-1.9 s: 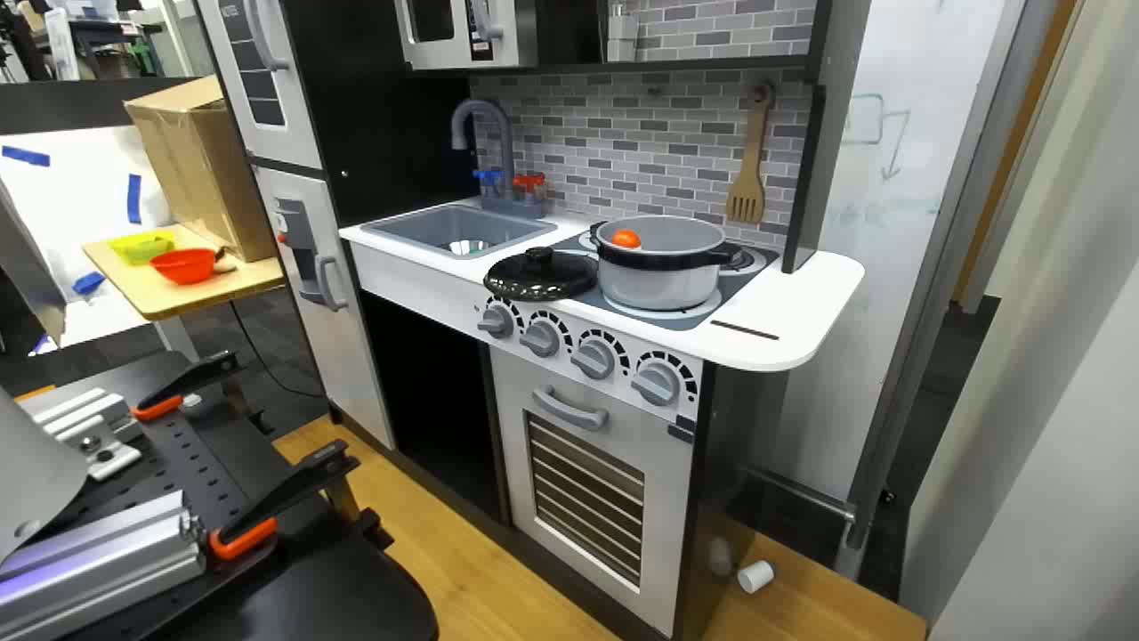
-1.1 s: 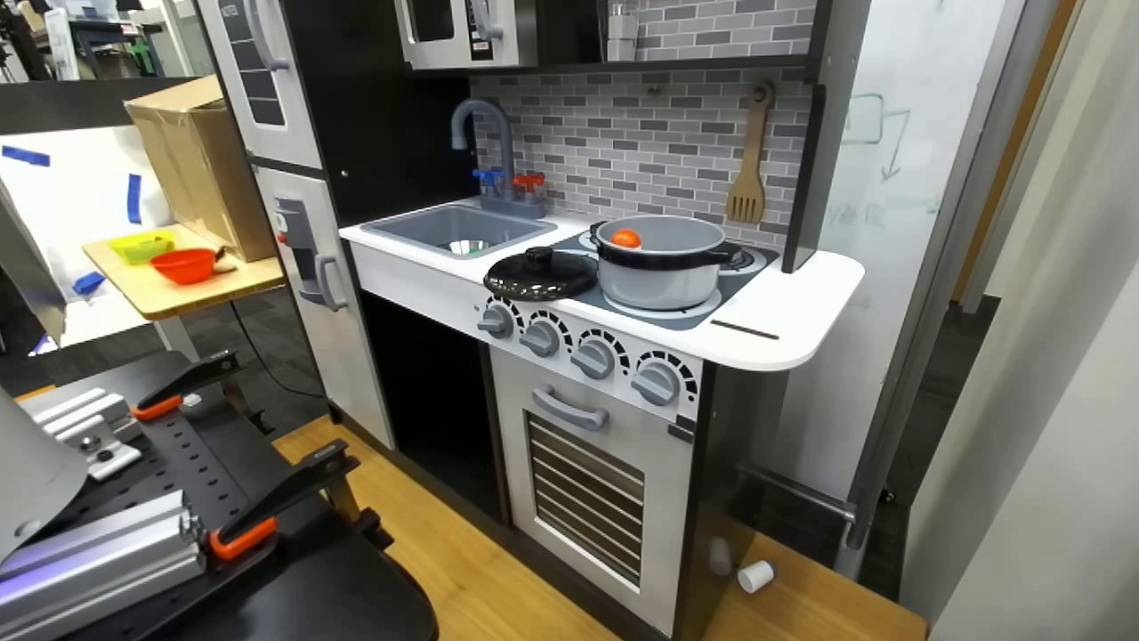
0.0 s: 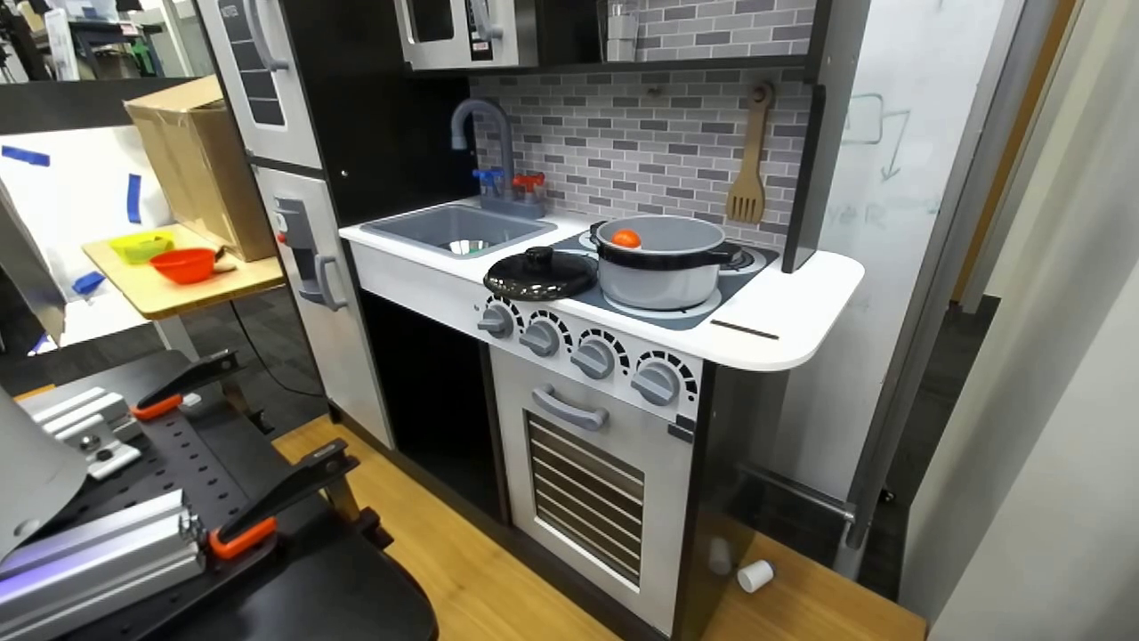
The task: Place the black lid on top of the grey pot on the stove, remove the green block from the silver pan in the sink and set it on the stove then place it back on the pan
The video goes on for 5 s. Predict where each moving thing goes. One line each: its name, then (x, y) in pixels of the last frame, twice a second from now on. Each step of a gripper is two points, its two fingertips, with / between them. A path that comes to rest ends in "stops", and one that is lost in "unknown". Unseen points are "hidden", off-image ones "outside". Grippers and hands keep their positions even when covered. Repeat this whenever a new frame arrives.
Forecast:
black robot gripper: outside outside outside (299, 42)/(291, 40) (319, 48)/(315, 47) (320, 50)/(317, 50) (331, 65)/(329, 65) (396, 119)/(407, 126) (430, 138)/(446, 146) (450, 148)/(469, 157) (461, 157)/(481, 166)

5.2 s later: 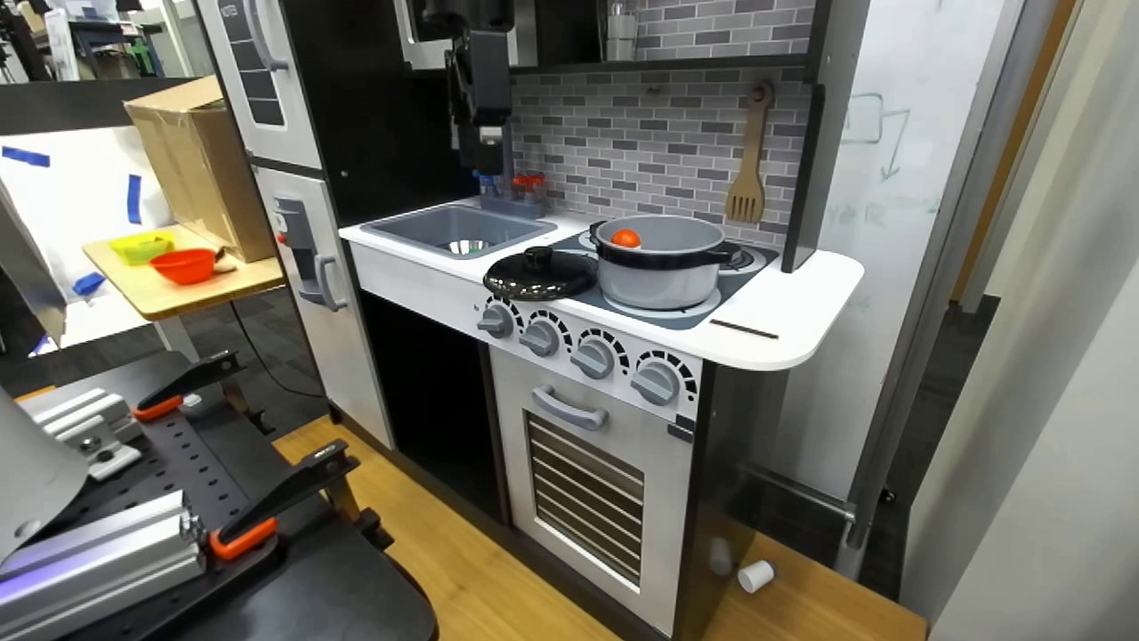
black pot lid: (541, 272) (541, 272) (541, 272) (541, 272) (541, 272) (541, 272) (541, 273) (541, 274) (536, 271) (524, 260) (476, 228)
black robot gripper: (470, 166)/(491, 174) (475, 167)/(498, 177) (473, 169)/(496, 180) (518, 219)/(546, 233) (537, 239)/(569, 253) (531, 243)/(563, 259) (524, 253)/(552, 266) (525, 260)/(542, 269) (523, 258)/(536, 266) (509, 245)/(524, 252) (459, 213)/(476, 218)

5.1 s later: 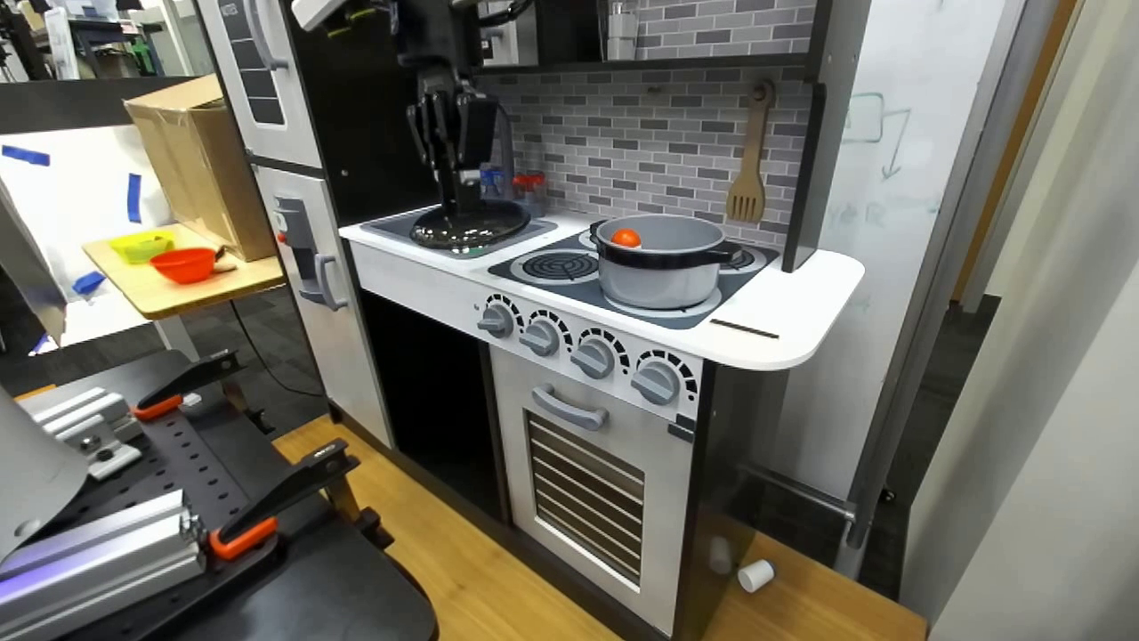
black pot lid: (470, 224) (539, 183) (608, 143) (624, 153) (632, 171) (635, 185) (648, 192) (663, 198) (662, 207) (660, 213) (657, 223)
black robot gripper: (452, 208)/(470, 214) (519, 169)/(537, 169) (586, 130)/(605, 124) (602, 141)/(621, 135) (610, 159)/(630, 155) (613, 171)/(633, 168) (627, 179)/(647, 175) (643, 185)/(664, 182) (643, 195)/(663, 193) (641, 199)/(661, 198) (636, 203)/(659, 203)

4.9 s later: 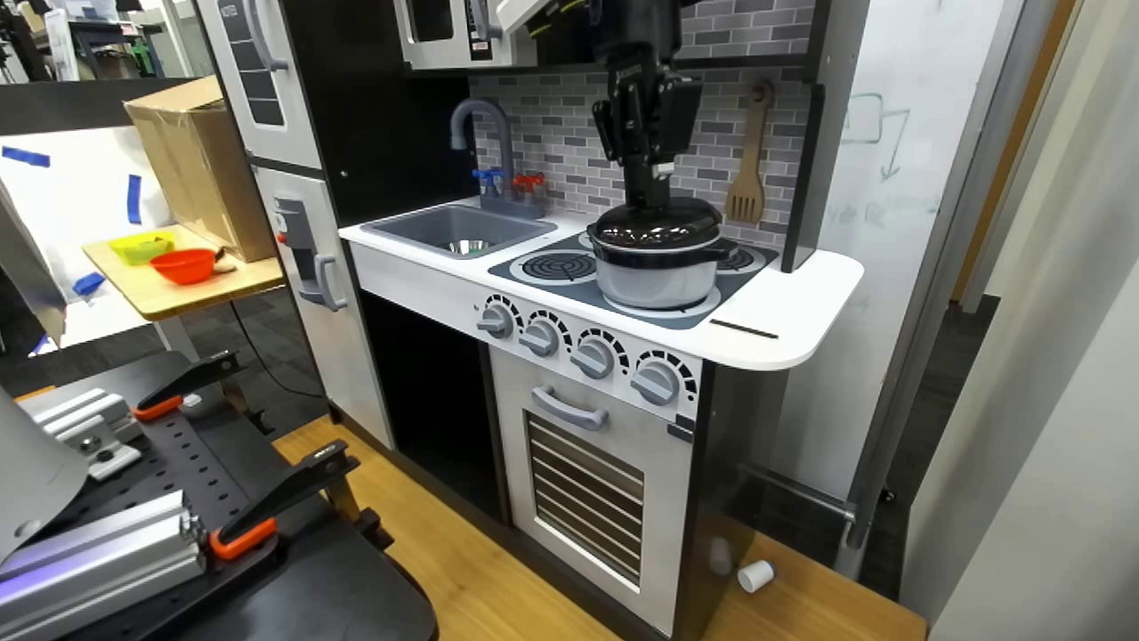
black robot gripper: (639, 207)/(658, 207) (628, 195)/(661, 195) (618, 182)/(664, 182) (599, 177)/(654, 178) (541, 184)/(592, 186) (491, 184)/(541, 183) (471, 189)/(523, 185) (461, 185)/(517, 178) (441, 179)/(499, 170) stops

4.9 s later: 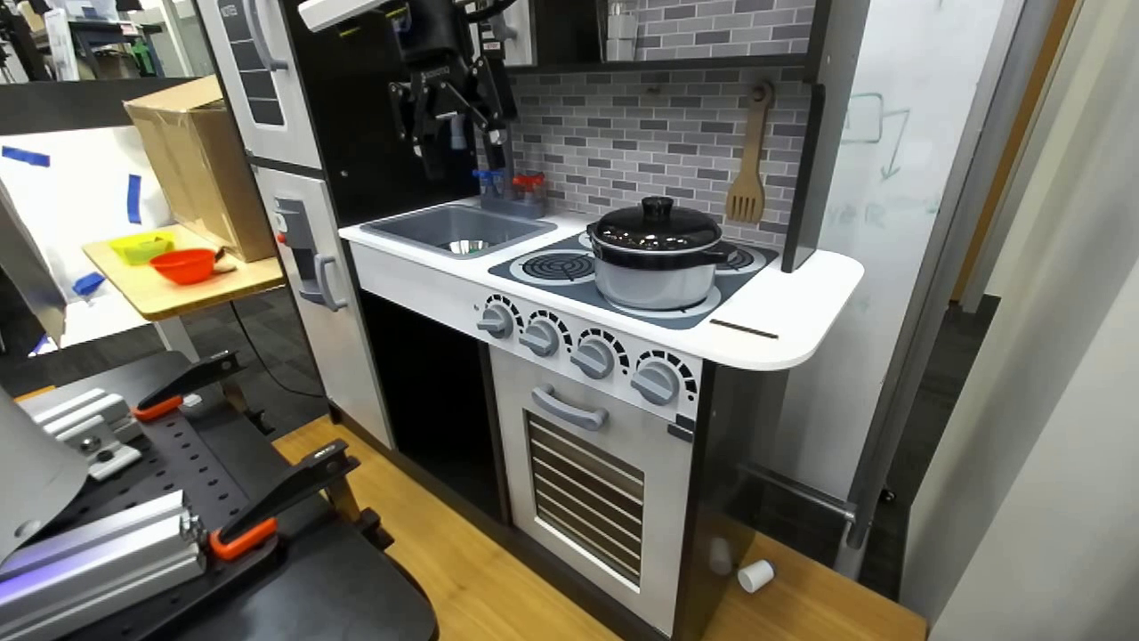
black robot gripper: (438, 178)/(498, 169) (438, 178)/(498, 169) (444, 179)/(502, 168) (443, 180)/(499, 168) (425, 180)/(479, 169) (419, 182)/(472, 178) (417, 186)/(470, 189) (401, 185)/(455, 190) (379, 182)/(434, 188) (360, 186)/(411, 186) (364, 190)/(415, 187)

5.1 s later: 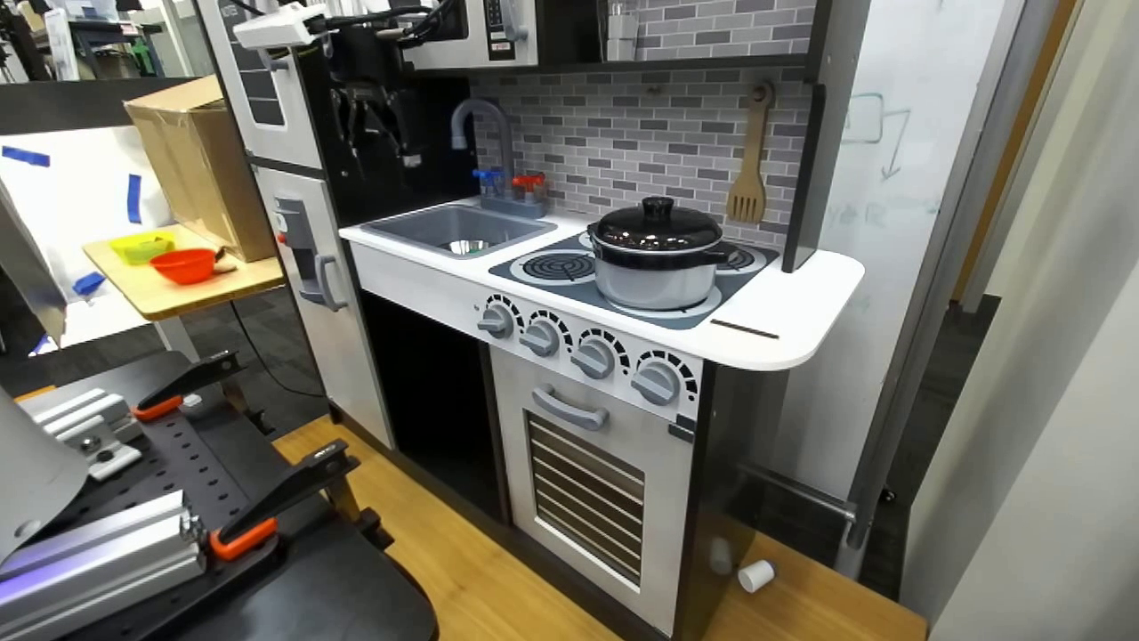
black robot gripper: (367, 191)/(418, 187) (404, 191)/(454, 184) (416, 191)/(466, 183) (420, 194)/(471, 186) (427, 200)/(478, 195) (431, 206)/(480, 207) (425, 212)/(474, 215) (418, 220)/(470, 220) (411, 226)/(464, 224) (413, 224)/(468, 223) (418, 232)/(473, 230)

